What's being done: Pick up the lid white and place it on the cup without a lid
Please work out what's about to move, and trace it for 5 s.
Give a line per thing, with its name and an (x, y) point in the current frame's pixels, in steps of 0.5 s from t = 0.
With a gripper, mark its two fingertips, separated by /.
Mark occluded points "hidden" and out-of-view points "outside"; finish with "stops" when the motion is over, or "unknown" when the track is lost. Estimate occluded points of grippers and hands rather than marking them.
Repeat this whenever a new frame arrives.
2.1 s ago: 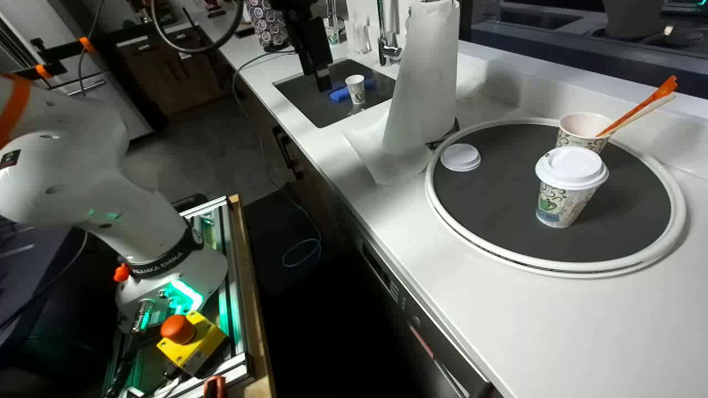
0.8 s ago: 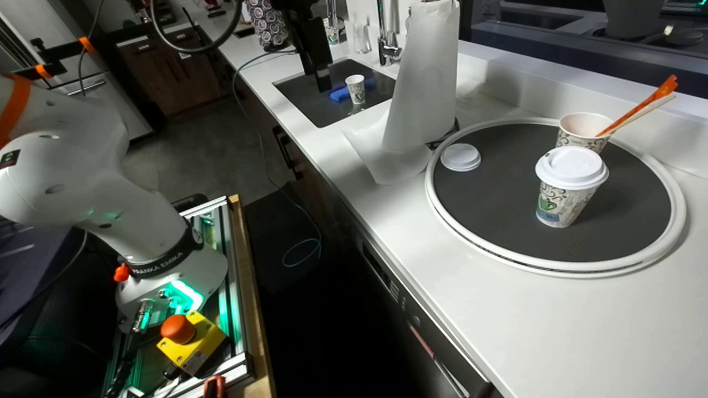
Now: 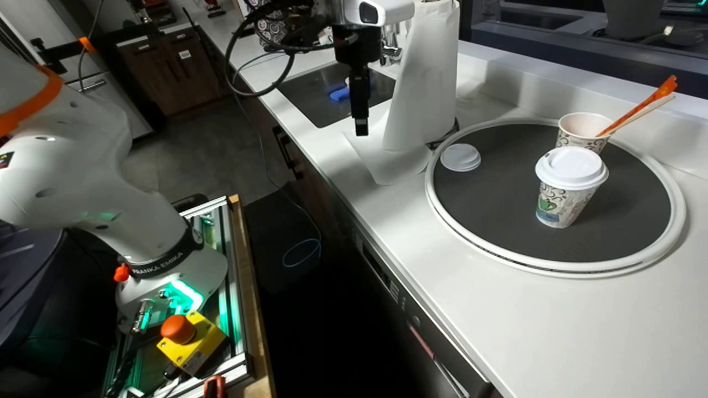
gripper: (364, 135)/(364, 114) (377, 136)/(382, 115) (413, 144)/(419, 124) (439, 177)/(450, 156) (441, 175)/(451, 154) (441, 175)/(452, 154) (453, 151)/(466, 127) (458, 140)/(473, 116) (456, 141)/(469, 119) (463, 149)/(473, 129) (465, 141)/(476, 120)

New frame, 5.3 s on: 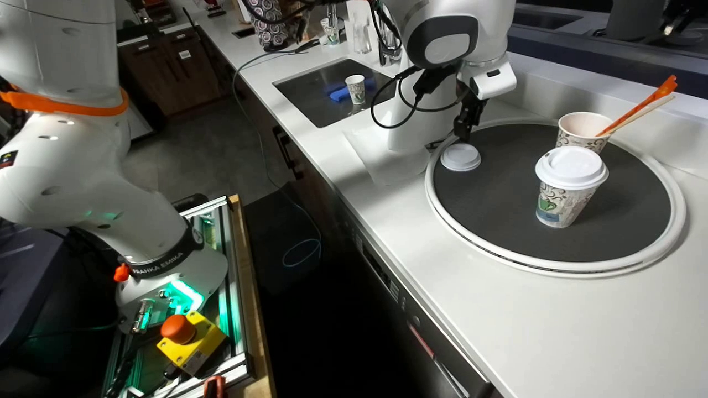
white plastic cup lid: (460, 157) (460, 158) (460, 158) (460, 159) (460, 159) (461, 159) (461, 158) (462, 155) (491, 141) (523, 126) (555, 109)
gripper: (464, 142)/(474, 125) (465, 146)/(473, 133) (467, 145)/(476, 131) (465, 146)/(474, 132) (461, 149)/(470, 134) (461, 149)/(469, 136) (461, 150)/(466, 142) (465, 146)/(467, 144) (484, 138)/(486, 136) (542, 105)/(543, 102) (549, 96)/(550, 93)

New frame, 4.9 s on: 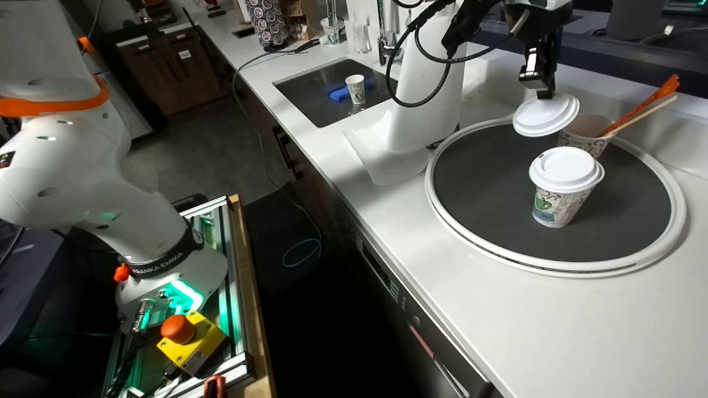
white plastic cup lid: (545, 115) (582, 92) (595, 84) (602, 96) (610, 108) (602, 109) (596, 118) stops
gripper: (546, 99)/(547, 96) (582, 75)/(582, 72) (594, 67)/(594, 64) (592, 70)/(591, 67) (605, 94)/(604, 91) (594, 91)/(594, 89) (592, 104)/(591, 101) (593, 99)/(592, 96) (584, 96)/(583, 94) (590, 99)/(589, 97) (598, 101)/(593, 92)

